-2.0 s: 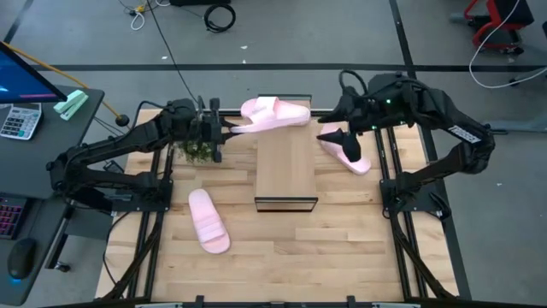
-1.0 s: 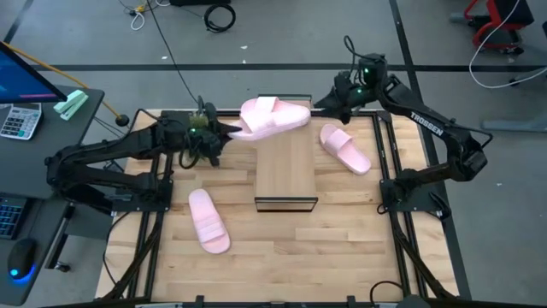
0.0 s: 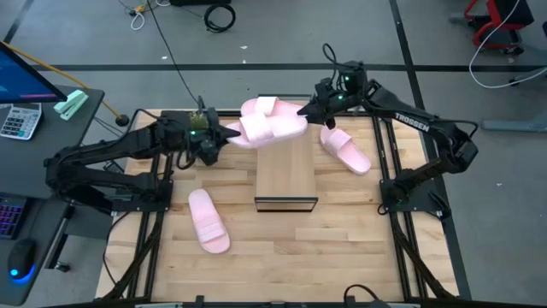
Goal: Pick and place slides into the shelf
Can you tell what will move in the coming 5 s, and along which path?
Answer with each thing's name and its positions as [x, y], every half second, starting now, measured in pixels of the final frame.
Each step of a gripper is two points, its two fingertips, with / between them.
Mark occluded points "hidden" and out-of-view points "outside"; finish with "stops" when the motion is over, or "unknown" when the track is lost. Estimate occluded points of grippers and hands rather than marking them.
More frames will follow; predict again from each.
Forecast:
pink slide sandal: [265, 130] [263, 130] [261, 129] [270, 139] [272, 132] stops
robot's left gripper: [240, 134]/[239, 136] [241, 128]/[241, 130] [239, 131]/[238, 133] [248, 139]/[247, 141] [252, 133]/[251, 135] [253, 133]/[252, 135] [254, 136]/[253, 138] [254, 136]/[253, 138] [251, 132]/[250, 136] [251, 130]/[249, 139] [249, 125]/[247, 136]
robot's right gripper: [297, 114]/[300, 121] [295, 113]/[298, 119] [301, 101]/[304, 107] [301, 99]/[304, 105] [297, 104]/[301, 109] [297, 104]/[300, 109] [296, 106]/[299, 111] [296, 106]/[299, 111] [293, 110]/[297, 115] stops

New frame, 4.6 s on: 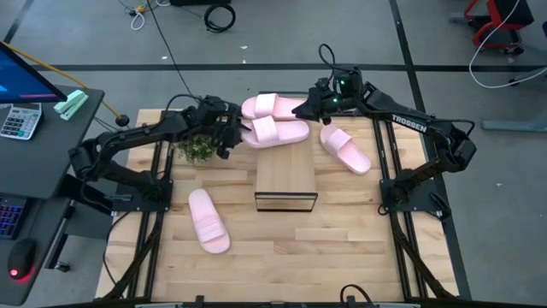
robot's left gripper: [251, 129]/[248, 138] [249, 121]/[246, 134] [247, 118]/[246, 131] [244, 119]/[242, 135] [235, 111]/[234, 128] [233, 119]/[234, 137] [237, 142]/[240, 162] [230, 166]/[235, 182] [224, 187]/[229, 201] [204, 201]/[207, 216] [200, 203]/[204, 216]
robot's right gripper: [292, 112]/[295, 116] [292, 112]/[295, 116] [292, 112]/[295, 116] [292, 113]/[295, 117] [292, 113]/[295, 117] [298, 111]/[301, 115] [317, 125]/[323, 126] [327, 149]/[335, 148] [337, 172]/[344, 166] [338, 205]/[344, 199] [330, 218]/[335, 214]

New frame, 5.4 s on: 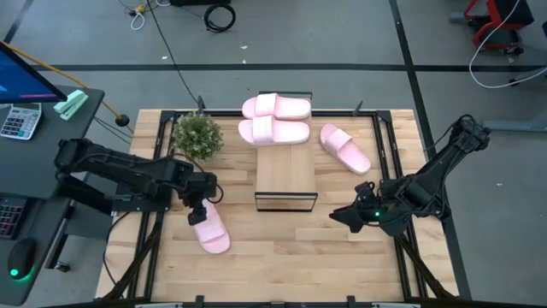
pink slide sandal: [209, 221] [209, 221] [213, 223] [216, 225] [226, 228] [247, 202] [262, 183] [270, 169] [280, 160] [289, 155] [291, 163]
robot's left gripper: [203, 208]/[205, 220] [202, 215]/[204, 225] [210, 226]/[210, 231] [216, 229]/[216, 229] [224, 232]/[224, 232] [241, 195]/[241, 195] [260, 181]/[260, 182] [272, 165]/[272, 165] [286, 155]/[286, 155] [297, 153]/[298, 153] [299, 163]/[300, 163]
robot's right gripper: [330, 216]/[334, 212] [329, 215]/[334, 211] [329, 215]/[334, 211] [329, 215]/[334, 211] [329, 215]/[334, 211] [329, 216]/[333, 212] [330, 215]/[332, 209] [343, 200]/[345, 193] stops

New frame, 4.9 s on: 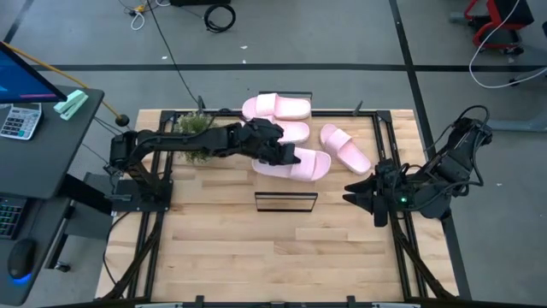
pink slide sandal: [291, 163] [291, 163] [291, 169] [290, 172] [293, 174] [294, 178] stops
robot's left gripper: [299, 161]/[299, 161] [299, 163]/[300, 163] [299, 166]/[300, 166] [299, 168]/[299, 168] [301, 173]/[302, 173] [304, 177]/[304, 177] stops

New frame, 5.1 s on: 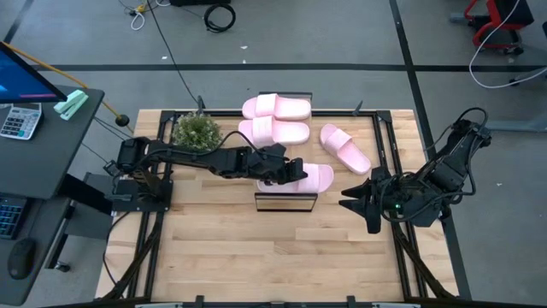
robot's left gripper: [303, 177]/[307, 176] [298, 178]/[306, 176] [293, 178]/[303, 177] [284, 165]/[294, 164] [266, 159]/[274, 158] [250, 158]/[247, 155] [238, 157]/[234, 155] [233, 151]/[228, 149] [228, 145]/[223, 144] [225, 136]/[220, 134] [223, 129]/[218, 127]
robot's right gripper: [340, 203]/[342, 193] [340, 203]/[342, 193] [340, 203]/[342, 194] [340, 202]/[342, 193] [338, 189]/[342, 181] [336, 180]/[341, 172] [336, 147]/[344, 144] [333, 117]/[341, 118] [329, 119]/[338, 121] [333, 119]/[342, 121] [335, 122]/[344, 124]

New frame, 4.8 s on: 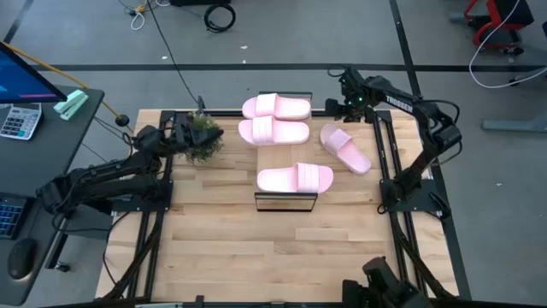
robot's right gripper: [334, 121]/[343, 123] [334, 126]/[343, 128] [338, 125]/[347, 126] [350, 130]/[360, 130] [358, 135]/[368, 133] [351, 147]/[361, 146] [349, 141]/[359, 140] [351, 148]/[360, 146] [341, 141]/[348, 145] [340, 140]/[347, 145] [356, 160]/[365, 162]

